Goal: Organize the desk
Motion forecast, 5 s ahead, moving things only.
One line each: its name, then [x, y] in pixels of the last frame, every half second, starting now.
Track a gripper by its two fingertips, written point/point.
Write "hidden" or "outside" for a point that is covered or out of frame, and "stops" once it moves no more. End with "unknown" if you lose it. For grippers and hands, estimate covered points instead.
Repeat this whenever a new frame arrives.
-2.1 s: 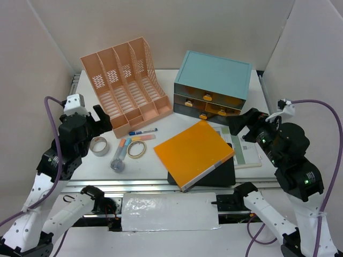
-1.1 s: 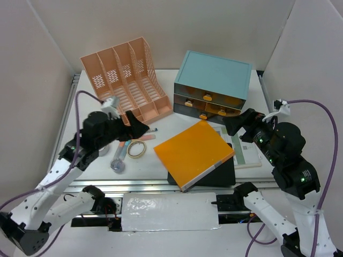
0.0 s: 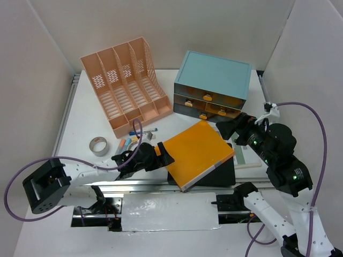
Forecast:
orange folder: [194, 155] [194, 155] [189, 150] [180, 142] [143, 131] [129, 109] [128, 107] [130, 110] [128, 110] [130, 110] [138, 104]
robot's left gripper: [159, 164]/[173, 159] [161, 159]/[170, 153] [163, 156]/[164, 156] [159, 137]/[159, 137] [131, 123]/[131, 123] [110, 103]/[110, 103] [111, 102]/[111, 102] [114, 105]/[114, 104] [113, 104]/[113, 104] [63, 107]/[73, 91] [60, 121]/[79, 110]
robot's right gripper: [217, 121]/[233, 125] [216, 121]/[232, 124] [214, 121]/[229, 124] [199, 134]/[211, 128] [198, 136]/[210, 118] [163, 149]/[174, 125] [141, 159]/[153, 137] [144, 143]/[151, 134] [143, 139]/[146, 135] [148, 113]/[149, 113] [142, 87]/[142, 87]

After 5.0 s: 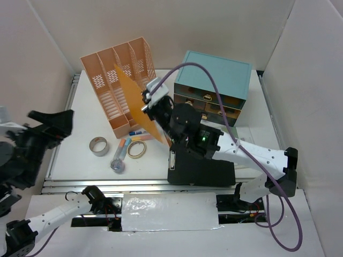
orange folder: [138, 104] [135, 83] [141, 65] [147, 62] [150, 53] [143, 57] [145, 66] stops
robot's left gripper: [56, 120]/[73, 108] [85, 127]/[106, 126] [95, 137]/[116, 139] [88, 138]/[109, 137] [87, 137]/[108, 136] [88, 137]/[108, 136] [88, 138]/[109, 137] [88, 138]/[109, 136] [113, 135]/[133, 135] [156, 159]/[175, 161] [163, 160]/[179, 162]
robot's right gripper: [142, 90]/[142, 90] [139, 65]/[139, 65] [140, 45]/[140, 45] [144, 43]/[144, 43] [149, 33]/[149, 33] [145, 38]/[145, 38] [147, 52]/[148, 52] [141, 45]/[161, 39] [210, 65]/[233, 66] [206, 114]/[225, 117] [208, 117]/[227, 119]

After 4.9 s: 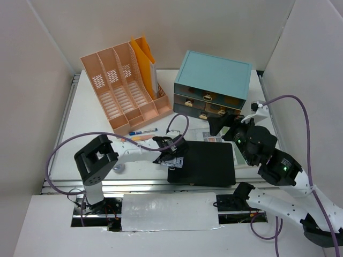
black clipboard: [202, 163] [202, 163] [194, 162] [186, 148] [175, 153] [175, 169] [176, 176] [179, 168] [183, 148] [180, 145] [173, 152]
robot's left gripper: [160, 162]/[178, 164] [168, 159]/[176, 160] [163, 157]/[169, 157] [146, 137]/[153, 138] [137, 133]/[143, 136] [140, 141]/[145, 147] [143, 144]/[148, 150] [143, 142]/[148, 148] [102, 121]/[121, 130] [150, 138]/[162, 156] [156, 158]/[156, 158]
robot's right gripper: [208, 116]/[227, 119] [208, 118]/[227, 120] [200, 127]/[218, 124] [191, 154]/[199, 133] [179, 110]/[196, 95] [166, 139]/[175, 122] [160, 138]/[164, 131] [164, 135]/[164, 135] [185, 120]/[185, 120] [201, 118]/[201, 118] [198, 124]/[199, 120]

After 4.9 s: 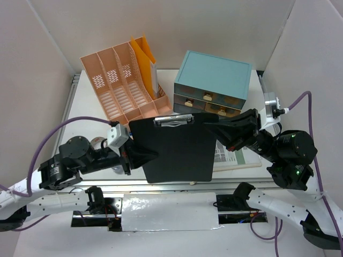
black clipboard: [176, 148] [165, 162] [170, 161] [174, 134] [165, 94] [151, 74] [139, 61] [134, 71] [136, 72] stops
robot's left gripper: [158, 153]/[158, 153] [148, 168]/[148, 168] [150, 176]/[150, 176] [133, 138]/[143, 162] [71, 134]/[89, 135] [74, 141]/[93, 138] [74, 142]/[92, 138] [74, 141]/[93, 138] [76, 141]/[95, 138] [122, 141]/[143, 142] [172, 162]/[189, 166]
robot's right gripper: [201, 120]/[201, 120] [190, 151]/[189, 126] [196, 158]/[196, 157] [199, 142]/[199, 142] [183, 90]/[183, 90] [150, 59]/[150, 59] [144, 55]/[144, 55] [134, 69]/[139, 67] [129, 57]/[149, 52] [206, 83]/[228, 85] [216, 114]/[235, 119]

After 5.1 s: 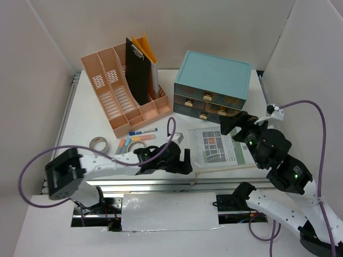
clear zip document pouch: [225, 149] [226, 149] [227, 149] [229, 149] [220, 151] [193, 155] [168, 160] [160, 163] stops
robot's left gripper: [175, 166]/[192, 169] [197, 173]/[212, 172] [196, 171]/[204, 170] [198, 167]/[204, 166] [191, 167]/[191, 167] [169, 153]/[169, 153] [152, 137]/[152, 137] [136, 137]/[154, 136] [118, 153]/[137, 149] [123, 157]/[141, 154] [126, 163]/[141, 160]
robot's right gripper: [219, 114]/[238, 119] [223, 119]/[240, 123] [221, 124]/[238, 127] [221, 126]/[237, 127] [219, 127]/[235, 128] [194, 143]/[206, 132] [175, 159]/[182, 141] [168, 151]/[185, 139] [174, 147]/[190, 137] [175, 152]/[191, 141] [174, 153]/[189, 142]

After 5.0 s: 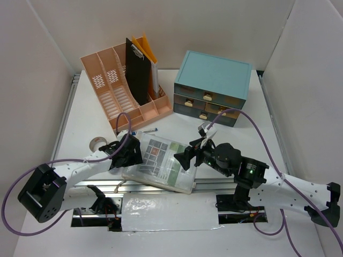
clear zip document pouch: [161, 163] [164, 152] [157, 145] [163, 147] [168, 153] [169, 156] [172, 157] [173, 151] [173, 120] [166, 71] [139, 64]
robot's left gripper: [126, 163]/[141, 160] [136, 155]/[136, 155] [145, 135]/[145, 135] [145, 147]/[145, 147] [142, 160]/[142, 160] [143, 159]/[143, 159] [147, 155]/[147, 155] [144, 128]/[147, 138] [89, 103]/[113, 106] [78, 110]/[102, 113] [80, 122]/[104, 122]
robot's right gripper: [174, 153]/[189, 142] [173, 154]/[188, 142] [174, 133]/[188, 121] [182, 137]/[188, 121] [187, 146]/[186, 128] [187, 150]/[181, 134] [182, 149]/[178, 143] [182, 151]/[182, 151] [185, 121]/[185, 121] [174, 72]/[174, 72] [146, 62]/[146, 62]

